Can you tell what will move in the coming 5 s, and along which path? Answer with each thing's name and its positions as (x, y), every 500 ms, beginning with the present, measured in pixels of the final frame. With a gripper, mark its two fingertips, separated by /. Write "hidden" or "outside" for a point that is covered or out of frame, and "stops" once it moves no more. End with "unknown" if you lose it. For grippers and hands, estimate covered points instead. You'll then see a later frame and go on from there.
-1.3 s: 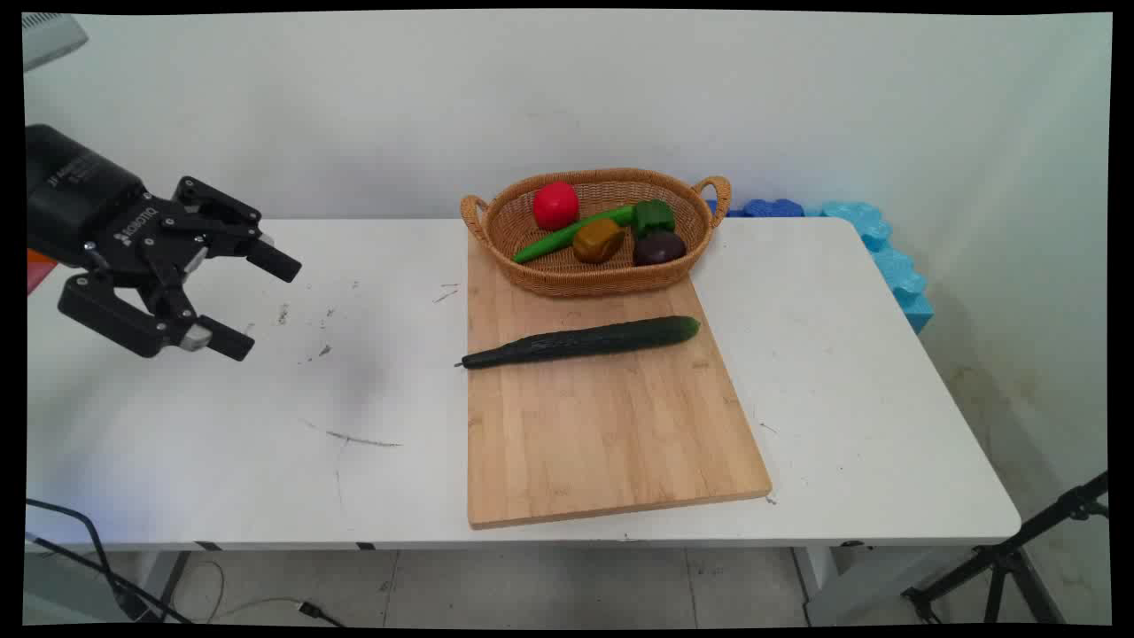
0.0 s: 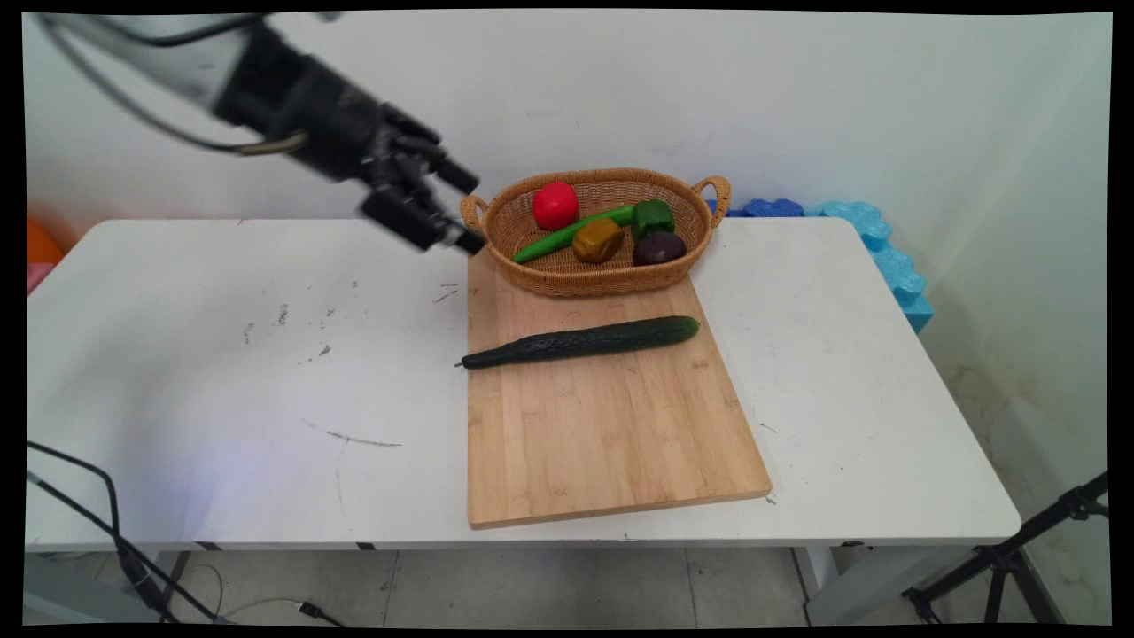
yellow bell pepper: (599, 241) (599, 241) (599, 241) (599, 241) (599, 241) (600, 240) (601, 239) (604, 238) (607, 199) (613, 209) (622, 242)
robot gripper: (480, 246)/(475, 186) (556, 198)/(533, 148) (577, 206)/(556, 165) (594, 217)/(576, 186) (602, 237)/(590, 208) (608, 246)/(598, 217) (612, 249)/(603, 221) (618, 248)/(606, 223) (617, 212)/(606, 186) (619, 226)/(611, 196) (625, 260)/(619, 228)

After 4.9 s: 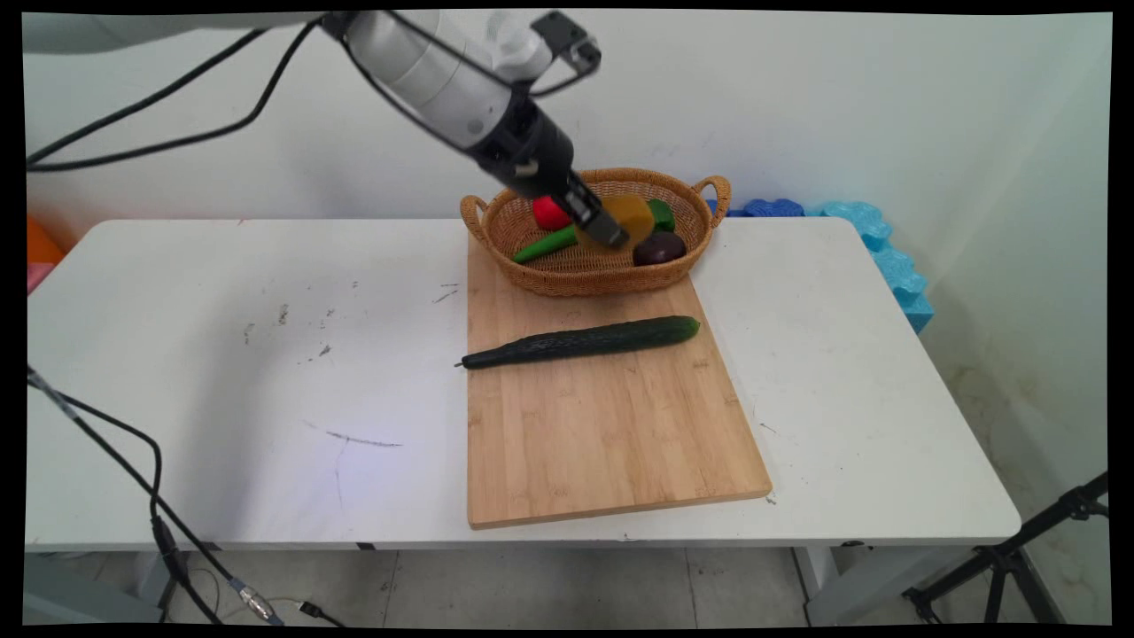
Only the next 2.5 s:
yellow bell pepper: (618, 223) (634, 293) (649, 363) (660, 406) (664, 413) (664, 415)
robot gripper: (622, 241)/(615, 209) (635, 314)/(629, 280) (648, 387)/(643, 350) (657, 431)/(653, 393) (661, 447)/(657, 396) (663, 457)/(659, 393)

